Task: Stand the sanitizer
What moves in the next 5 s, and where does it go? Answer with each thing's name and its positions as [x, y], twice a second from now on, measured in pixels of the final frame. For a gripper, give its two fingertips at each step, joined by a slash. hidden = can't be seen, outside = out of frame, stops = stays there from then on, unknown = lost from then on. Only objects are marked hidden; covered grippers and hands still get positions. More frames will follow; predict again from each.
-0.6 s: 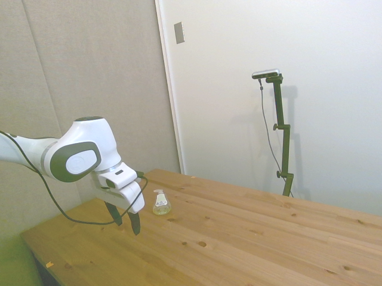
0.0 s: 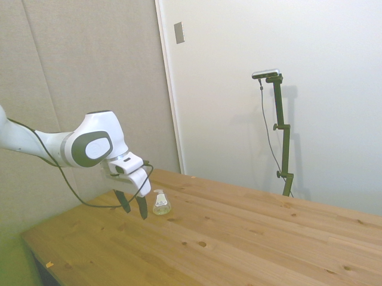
clear sanitizer pump bottle: [162, 204] [162, 204] [162, 204] [162, 204] [162, 204] [161, 204] [163, 201] [169, 195] [187, 185] [205, 181] [205, 192]
gripper: [145, 216]/[130, 210] [162, 192]/[148, 189] [167, 185]/[153, 184] [169, 190]/[155, 191] [171, 192]/[157, 194] [173, 194]/[160, 196] [171, 196]/[165, 196] [182, 181]/[179, 180] [197, 172]/[195, 171] [210, 167]/[209, 167] [209, 178]/[208, 177]

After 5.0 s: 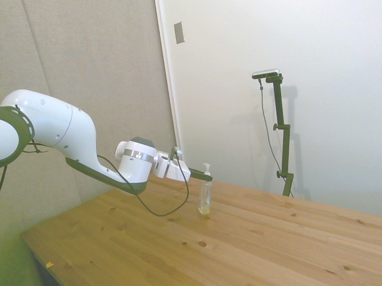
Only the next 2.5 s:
gripper: [209, 178]/[208, 177] [207, 180]/[206, 179] [204, 180]/[203, 179] [202, 184]/[200, 181] [196, 185]/[190, 179] [170, 199]/[161, 192]

